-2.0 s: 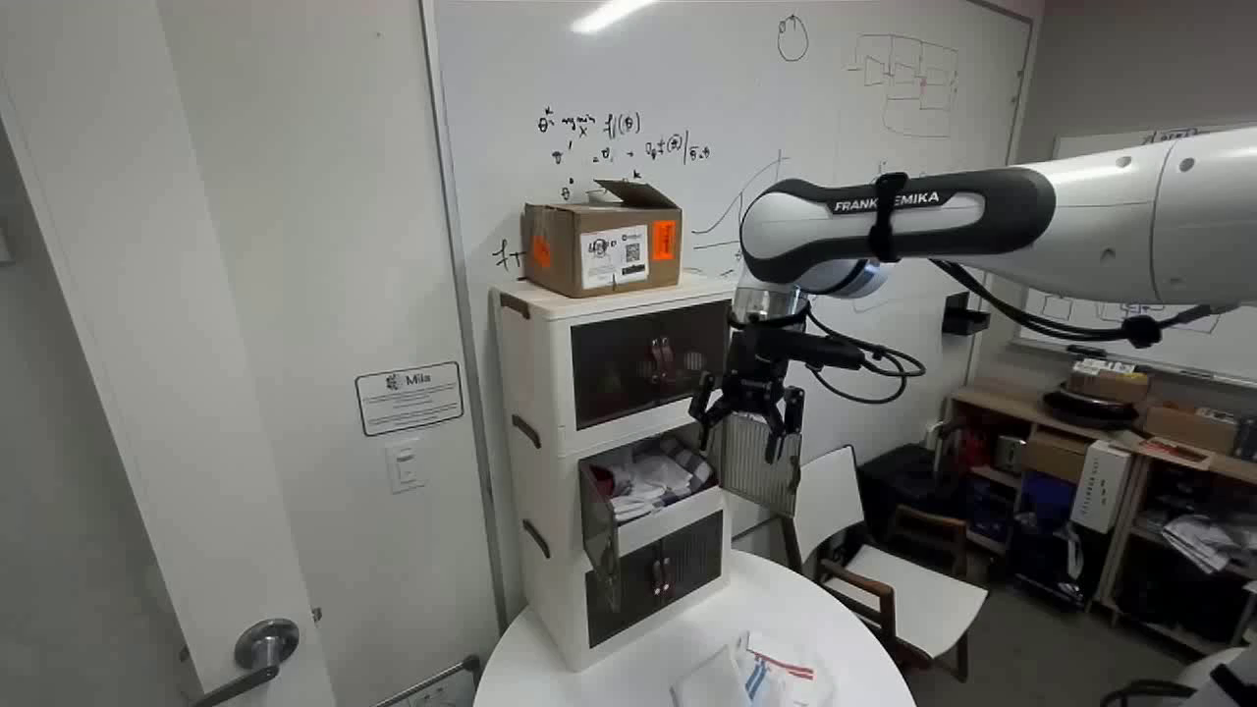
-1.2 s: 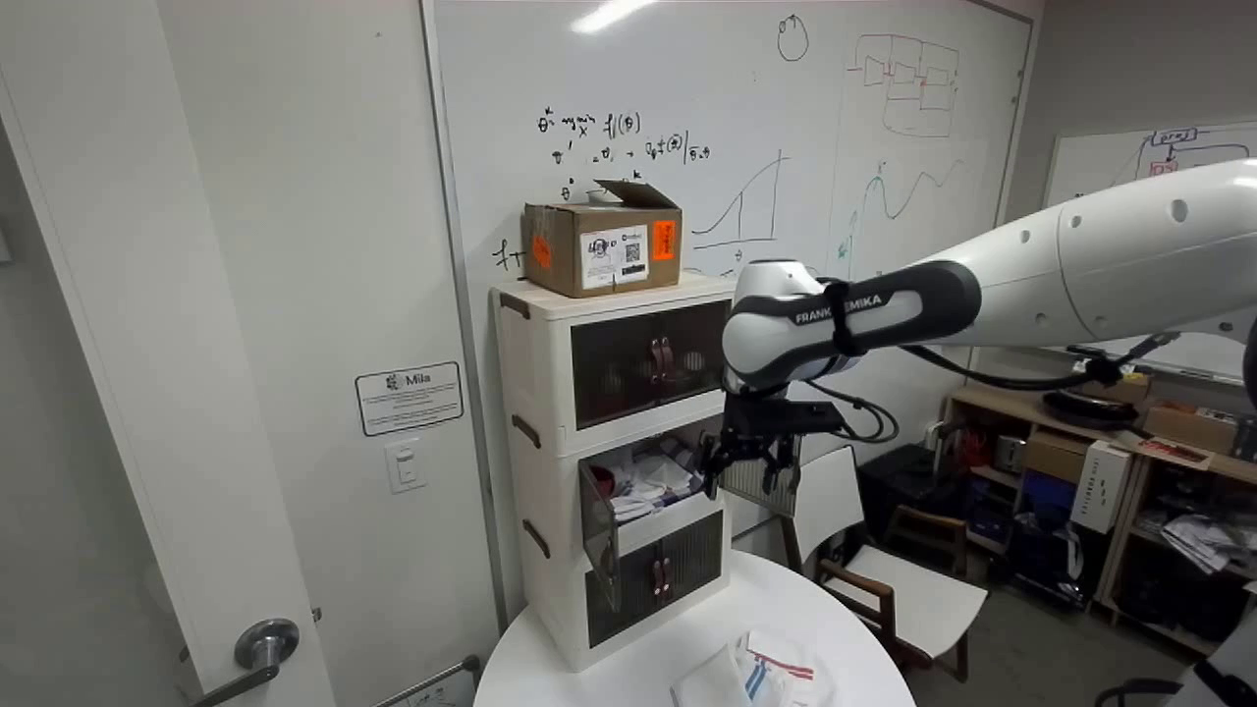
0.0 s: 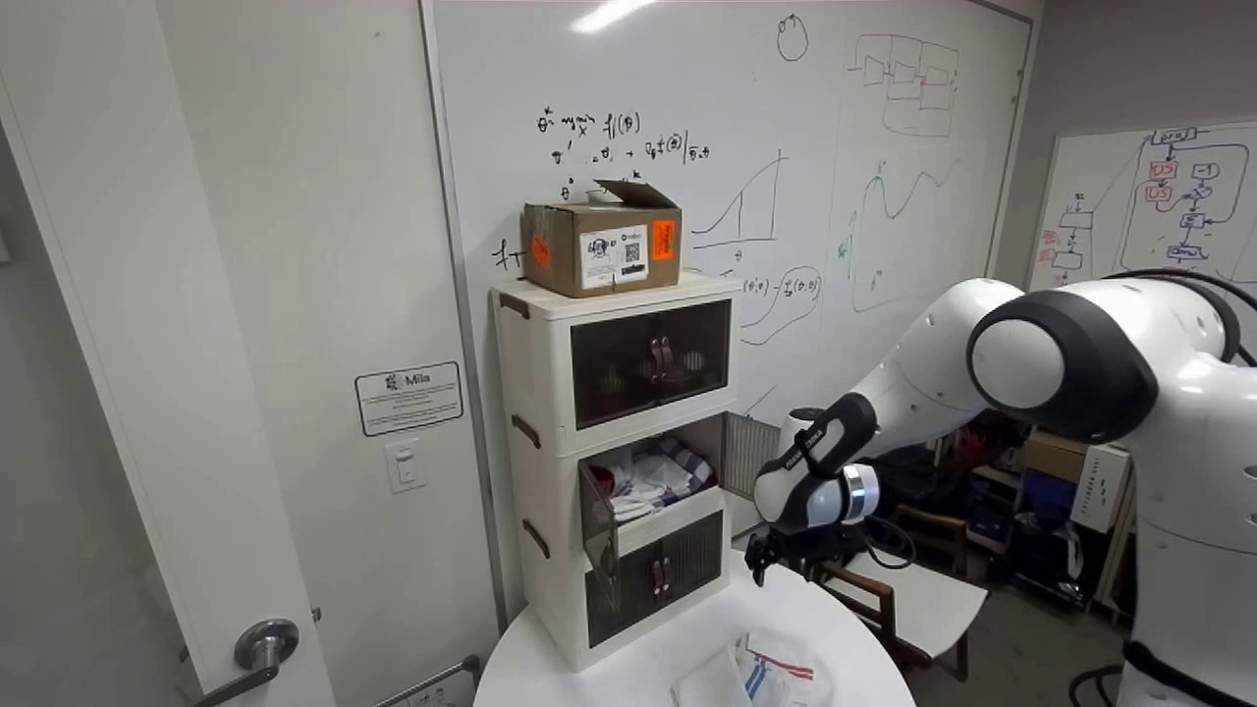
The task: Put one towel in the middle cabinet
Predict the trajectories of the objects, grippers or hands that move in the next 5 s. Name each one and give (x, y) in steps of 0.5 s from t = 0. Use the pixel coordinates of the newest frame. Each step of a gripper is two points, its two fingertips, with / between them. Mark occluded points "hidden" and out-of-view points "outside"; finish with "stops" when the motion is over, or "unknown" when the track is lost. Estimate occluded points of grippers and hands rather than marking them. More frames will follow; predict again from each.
white towel with blue stripes: (729, 685) (729, 685) (729, 685) (729, 685) (729, 685) (729, 685) (729, 685) (723, 685) (693, 667) (661, 599) (656, 507)
gripper: (804, 578)/(760, 583) (802, 577)/(759, 587) (773, 607)/(731, 616) (759, 636)/(718, 641) (755, 659)/(715, 665) (752, 673)/(713, 680) (749, 682)/(721, 688) (725, 673)/(719, 674) (697, 654)/(693, 655) (663, 575)/(659, 574) (652, 479)/(649, 477)

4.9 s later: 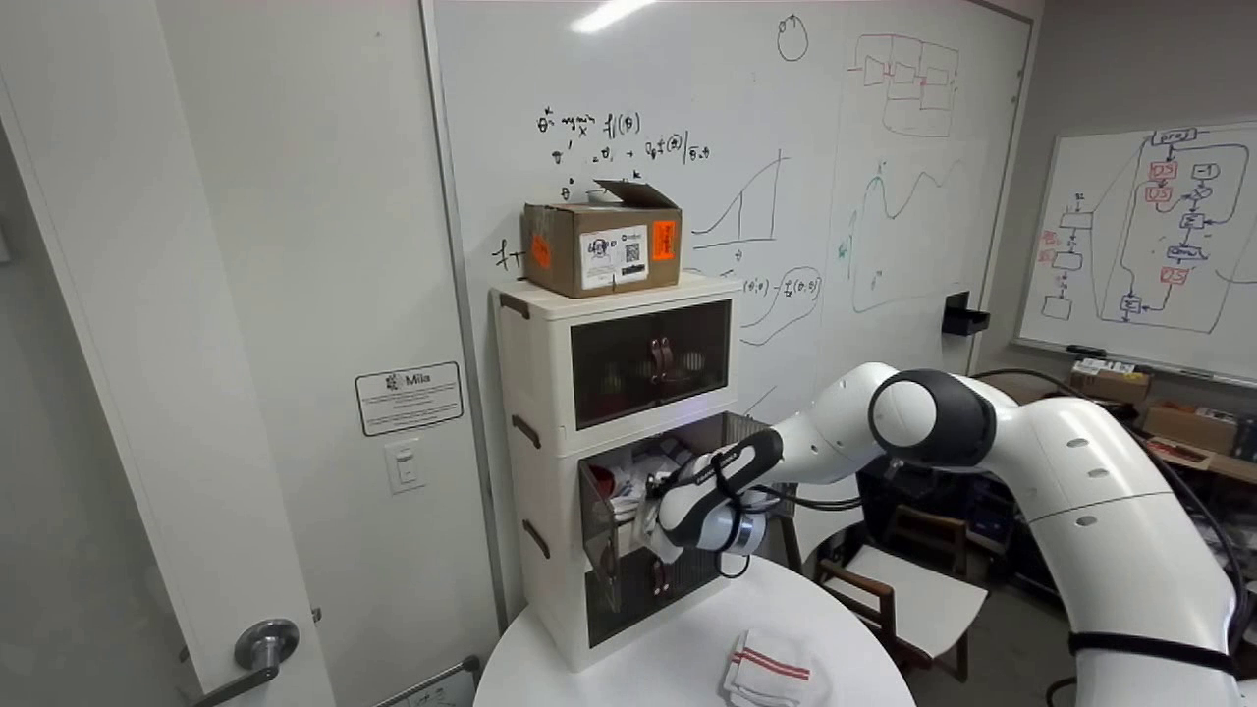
white towel with blue stripes: (656, 518) (658, 474) (671, 477) (669, 477) (664, 473) (658, 470) (653, 469) (658, 471) (666, 474) stops
gripper: (652, 502)/(648, 501) (667, 450)/(664, 448) (685, 463)/(682, 462) (676, 463)/(674, 462) (666, 450)/(663, 449) (662, 443)/(654, 438) (657, 461)/(635, 447) (657, 465)/(630, 447) (699, 475)/(668, 458) (702, 515)/(665, 501) (759, 584)/(716, 582)

